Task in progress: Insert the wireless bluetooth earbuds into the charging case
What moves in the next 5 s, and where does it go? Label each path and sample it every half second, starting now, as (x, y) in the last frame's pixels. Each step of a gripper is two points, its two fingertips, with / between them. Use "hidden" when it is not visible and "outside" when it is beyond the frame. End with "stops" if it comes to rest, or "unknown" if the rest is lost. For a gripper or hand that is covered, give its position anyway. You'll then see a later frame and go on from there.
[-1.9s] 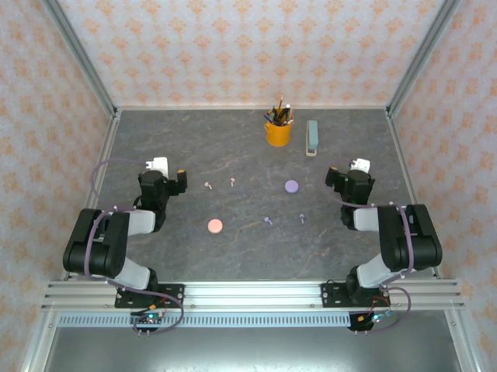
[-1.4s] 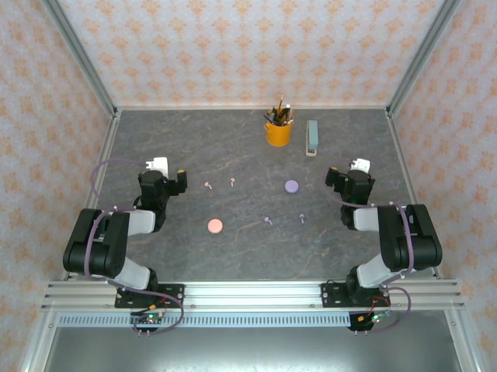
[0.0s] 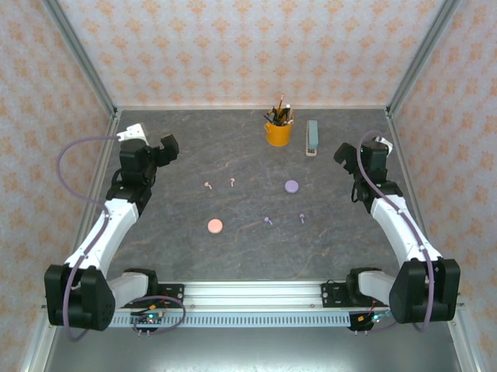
purple charging case: (291, 187) (291, 187) (291, 187) (291, 187) (291, 187) (291, 187) (291, 187) (286, 186) (282, 178) (281, 177) (284, 185)
robot's left gripper: (141, 147)/(168, 138) (155, 162)/(177, 146) (197, 165)/(222, 156) (202, 169)/(227, 161) (205, 171)/(231, 163) (204, 171)/(230, 163) (205, 173)/(230, 164) (213, 176)/(237, 167) (225, 180)/(246, 174) (239, 186)/(258, 184) (238, 185)/(257, 182)
robot's right gripper: (346, 150)/(369, 165) (305, 168)/(330, 176) (290, 183)/(313, 186) (284, 186)/(306, 188) (284, 185)/(303, 187) (285, 186)/(300, 188) (286, 186)/(298, 188) (282, 184)/(293, 187) (278, 173)/(288, 179) (277, 171)/(287, 178) (285, 182)/(296, 187)

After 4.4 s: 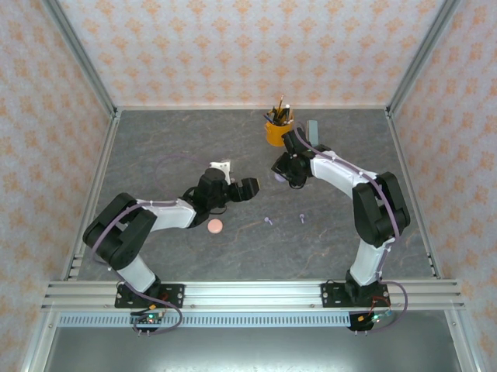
purple charging case: (280, 176) (283, 183) (287, 190) (290, 198) (290, 198) (290, 198) (289, 198) (289, 198) (288, 199) (279, 181) (273, 174)
robot's right gripper: (277, 171)/(287, 178) (283, 179)/(294, 184) (288, 191)/(300, 196) (284, 195)/(299, 199) (283, 195)/(299, 199) (284, 195)/(297, 199) (283, 196)/(298, 199) (282, 196)/(297, 199) (282, 196)/(296, 200) (274, 178)/(287, 182) (268, 169)/(281, 175)

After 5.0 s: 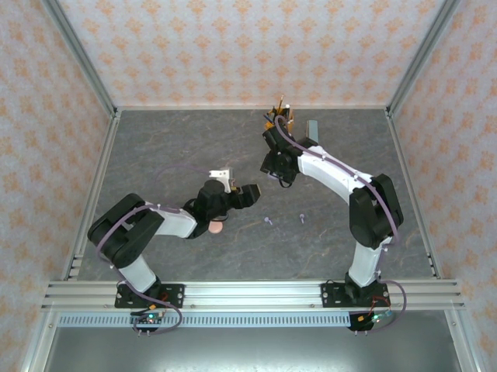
purple charging case: (273, 174) (275, 173) (276, 172) (278, 171) hidden hidden (280, 175) (273, 177) (268, 181) stops
robot's left gripper: (240, 189)/(258, 187) (253, 184)/(267, 181) (265, 178)/(277, 175) (271, 176)/(280, 173) (275, 172)/(281, 170) (278, 171)/(281, 170) (280, 173)/(282, 173) (266, 170)/(269, 170) (266, 184)/(269, 185) stops
robot's right gripper: (268, 169)/(282, 175) (267, 167)/(279, 175) (271, 167)/(283, 175) (272, 167)/(284, 175) (272, 166)/(284, 175) (273, 166)/(285, 174) (284, 147)/(299, 161) (298, 168)/(312, 179) (281, 173)/(291, 180) (273, 180)/(283, 185) (280, 182)/(290, 189)

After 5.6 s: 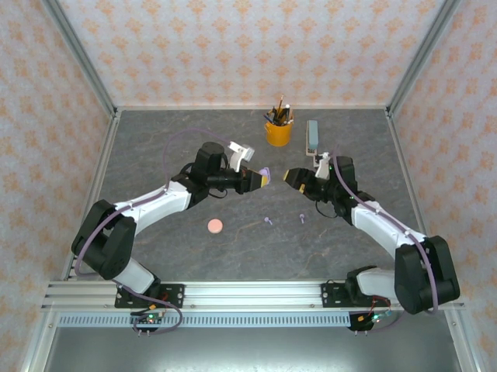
purple charging case: (263, 176) (267, 177) (269, 175) (273, 174) (274, 173) (275, 172) (276, 171) (276, 172) (276, 174) (274, 176) (273, 177)
robot's left gripper: (263, 178)/(266, 180) (267, 179)/(269, 180) (269, 177)/(271, 178) (272, 177)/(274, 179) (274, 178)/(276, 179) (275, 177)/(277, 178) (262, 171)/(274, 176) (237, 144)/(259, 157) (252, 168)/(263, 180) (260, 171)/(268, 180) (265, 172)/(272, 178)
robot's right gripper: (285, 177)/(294, 183) (282, 181)/(289, 185) (280, 181)/(286, 184) (278, 179)/(284, 181) (278, 178)/(281, 179) (279, 178)/(280, 178) (284, 173)/(284, 173) (289, 165)/(289, 165) (284, 174)/(284, 174) (281, 176)/(281, 176) (279, 176)/(279, 176)

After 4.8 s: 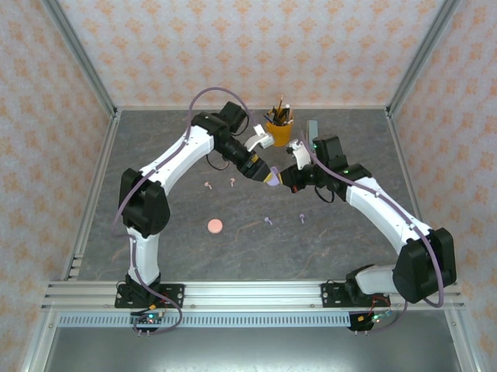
purple charging case: (273, 177) (273, 177) (273, 177) (270, 176) (268, 175) (261, 169) (252, 164) (254, 169) (260, 171) stops
robot's left gripper: (263, 171)/(270, 179) (268, 174)/(274, 179) (271, 178)/(274, 181) (272, 180)/(274, 183) (273, 181)/(275, 183) (262, 172)/(264, 174) (251, 162)/(255, 165) (253, 171)/(256, 174) (261, 174)/(264, 179) stops
robot's right gripper: (280, 176)/(280, 176) (279, 176)/(279, 176) (279, 176)/(279, 176) (279, 176)/(279, 176) (279, 176)/(284, 174) (299, 183)/(311, 183) (307, 201)/(320, 205) (303, 214)/(316, 216) (300, 212)/(312, 214) (298, 214)/(309, 215) (296, 215)/(306, 216)

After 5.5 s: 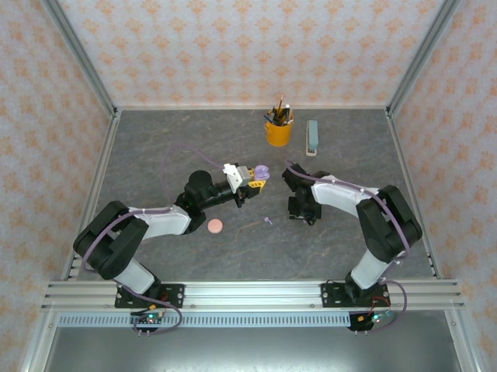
purple charging case: (261, 173) (261, 173) (261, 173) (263, 174) (264, 175) (265, 176) (266, 178) (268, 177) (272, 168) (279, 159) (280, 155)
robot's left gripper: (263, 176)/(265, 181) (263, 176)/(265, 181) (263, 176)/(265, 181) (264, 177)/(266, 181) (265, 178)/(268, 183) (266, 178)/(268, 183) (267, 181)/(269, 186) (270, 183)/(272, 188) (273, 167)/(276, 173) (280, 160)/(283, 166) (282, 156)/(285, 161)
robot's right gripper: (297, 217)/(306, 218) (296, 219)/(305, 219) (298, 217)/(306, 218) (298, 217)/(306, 218) (298, 217)/(304, 217) (300, 216)/(304, 217) (301, 209)/(305, 210) (305, 188)/(308, 188) (306, 158)/(309, 159) (300, 147)/(303, 147) (293, 152)/(295, 151)

